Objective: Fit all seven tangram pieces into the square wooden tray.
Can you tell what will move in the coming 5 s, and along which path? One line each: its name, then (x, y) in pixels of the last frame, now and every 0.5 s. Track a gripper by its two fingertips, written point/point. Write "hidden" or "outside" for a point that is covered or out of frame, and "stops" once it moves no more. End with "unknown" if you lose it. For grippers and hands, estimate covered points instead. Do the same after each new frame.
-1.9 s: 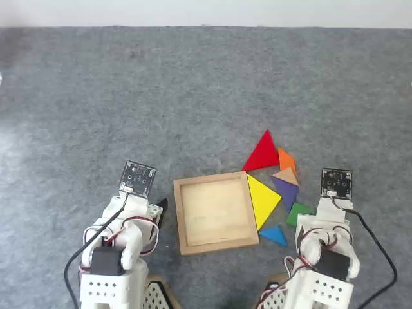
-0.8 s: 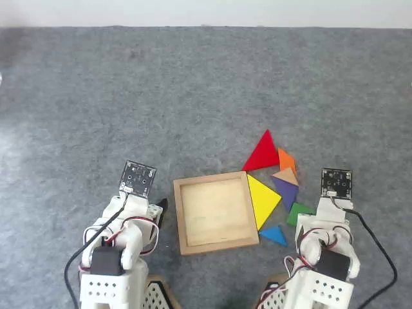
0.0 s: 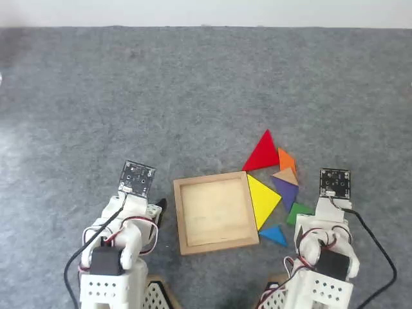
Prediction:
red large triangle: (263, 154) (263, 154) (263, 154) (263, 154) (263, 154) (263, 154) (255, 154) (250, 155) (249, 156) (249, 155) (244, 159)
left gripper: (128, 195)/(164, 199) (125, 194)/(162, 198) (117, 171)/(152, 173) (121, 160)/(158, 160) (126, 163)/(162, 164) (131, 166)/(167, 168) stops
right gripper: (319, 212)/(326, 213) (313, 210)/(322, 208) (312, 193)/(325, 188) (306, 173)/(323, 169) (283, 162)/(303, 163) (261, 151)/(283, 156) (251, 148)/(272, 158) (244, 148)/(263, 161) (242, 150)/(258, 163) (244, 150)/(258, 162) (238, 151)/(255, 160)

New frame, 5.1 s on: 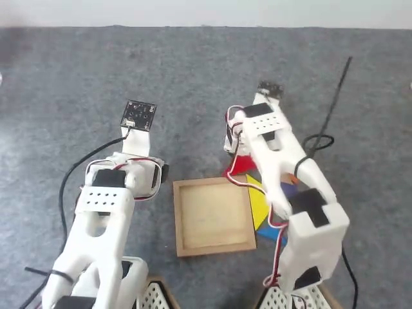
red large triangle: (243, 160) (259, 160) (228, 186) (213, 201) (214, 209) (216, 214) (213, 216) (194, 221) (192, 220) stops
left gripper: (131, 167)/(167, 169) (140, 170)/(176, 174) (81, 165)/(116, 161) (46, 167)/(79, 158) (42, 168)/(77, 158) (52, 166)/(87, 157) (57, 166)/(91, 158) (58, 166)/(93, 158) (66, 164)/(100, 157) (73, 161)/(108, 155) (78, 160)/(113, 155)
right gripper: (236, 151)/(254, 160) (252, 158)/(270, 153) (222, 189)/(235, 177) (207, 204)/(219, 191) (204, 210)/(220, 196) (217, 203)/(232, 189) (227, 209)/(237, 199) (204, 223)/(212, 214) (196, 220)/(202, 211) (219, 206)/(228, 198) (256, 191)/(272, 183)

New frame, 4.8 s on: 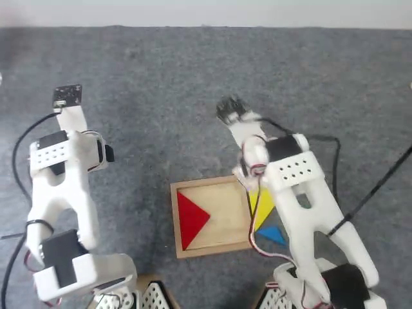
red large triangle: (191, 219) (191, 219) (191, 219) (190, 219) (189, 220) (187, 222) (186, 224) (186, 225) stops
yellow large triangle: (261, 201) (261, 200) (261, 200) (260, 198) (260, 196) (248, 185) (240, 175) (239, 173) (238, 173) hidden (236, 177)
right gripper: (257, 187)/(272, 179) (255, 197)/(272, 188) (252, 207)/(273, 197) (251, 204)/(272, 195) (251, 201)/(270, 192) (242, 191)/(260, 183) (243, 188)/(261, 180) (240, 182)/(259, 173) (234, 183)/(252, 171) (231, 182)/(245, 171) (232, 178)/(239, 173)

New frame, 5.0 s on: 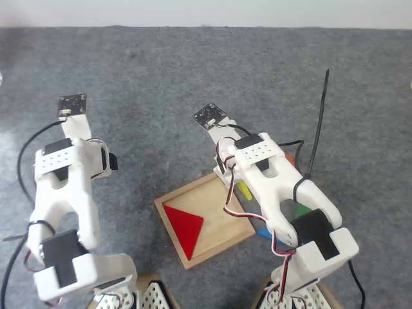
yellow large triangle: (236, 177) (252, 169) (200, 184) (184, 194) (180, 192) (180, 195) (180, 198) (191, 191) (190, 186) stops
right gripper: (232, 178)/(239, 173) (248, 166)/(256, 164) (196, 178)/(203, 178) (182, 187)/(190, 190) (178, 187)/(185, 190) (180, 189)/(186, 193) (181, 191)/(187, 196) (192, 184)/(198, 189) stops

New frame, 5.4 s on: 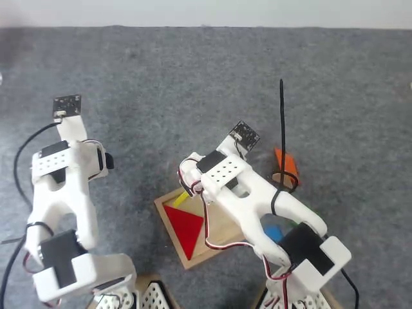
red large triangle: (185, 228) (185, 228) (185, 228) (185, 228) (185, 228) (185, 228) (185, 229) (182, 236) stops
yellow large triangle: (192, 189) (193, 191) (192, 190) hidden (207, 204) (207, 204) (206, 203) (202, 205) stops
left gripper: (77, 166)/(112, 160) (77, 166)/(112, 160) (76, 165)/(111, 158) (76, 165)/(111, 158) (76, 165)/(111, 158) (76, 165)/(111, 158) (76, 165)/(111, 158) (76, 165)/(111, 158) (75, 164)/(111, 157) (84, 161)/(120, 155) (87, 159)/(123, 153)
right gripper: (192, 183)/(198, 188) (194, 184)/(200, 189) (192, 183)/(200, 189) (183, 194)/(198, 201) (210, 181)/(229, 188) (206, 187)/(225, 189) (200, 195)/(217, 194) (192, 199)/(209, 196) (237, 181)/(255, 178) (286, 193)/(305, 193) (303, 204)/(330, 207)

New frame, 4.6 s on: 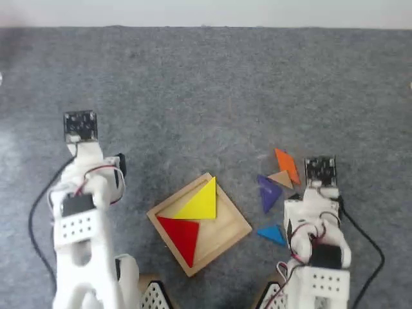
left gripper: (86, 161)/(122, 154) (87, 159)/(124, 153) (88, 158)/(124, 152) (88, 158)/(124, 151) (88, 158)/(124, 151) (88, 159)/(125, 153) (89, 161)/(126, 156) (95, 167)/(133, 165) (101, 168)/(139, 169) (98, 164)/(135, 163) (81, 163)/(118, 157)
right gripper: (296, 195)/(315, 196) (304, 207)/(334, 209) (308, 211)/(341, 214) (308, 211)/(341, 214) (308, 211)/(341, 214) (308, 211)/(341, 214) (308, 211)/(341, 214) (308, 212)/(342, 216) (321, 205)/(368, 197) (305, 180)/(346, 169) (256, 182)/(286, 165)

